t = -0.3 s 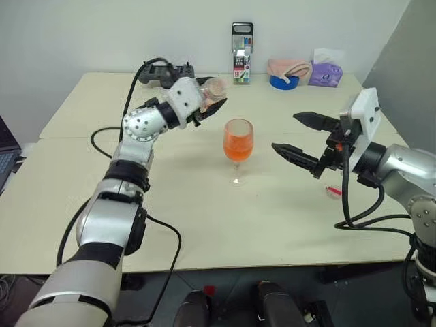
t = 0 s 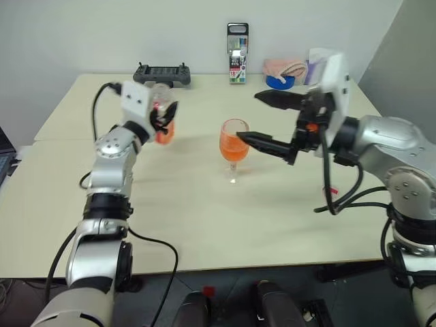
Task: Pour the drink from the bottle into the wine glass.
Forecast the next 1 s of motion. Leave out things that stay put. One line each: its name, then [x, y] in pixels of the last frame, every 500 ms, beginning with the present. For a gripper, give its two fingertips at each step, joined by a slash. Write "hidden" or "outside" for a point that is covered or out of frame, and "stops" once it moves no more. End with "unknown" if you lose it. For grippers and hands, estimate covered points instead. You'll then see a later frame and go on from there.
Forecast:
clear bottle of orange drink: [162, 114] [146, 140] [144, 142]
left gripper: [151, 99]/[178, 102] [130, 123]/[157, 123] [128, 138]/[155, 138]
right gripper: [254, 96]/[236, 134] [236, 114]/[223, 151] [235, 117]/[223, 153]

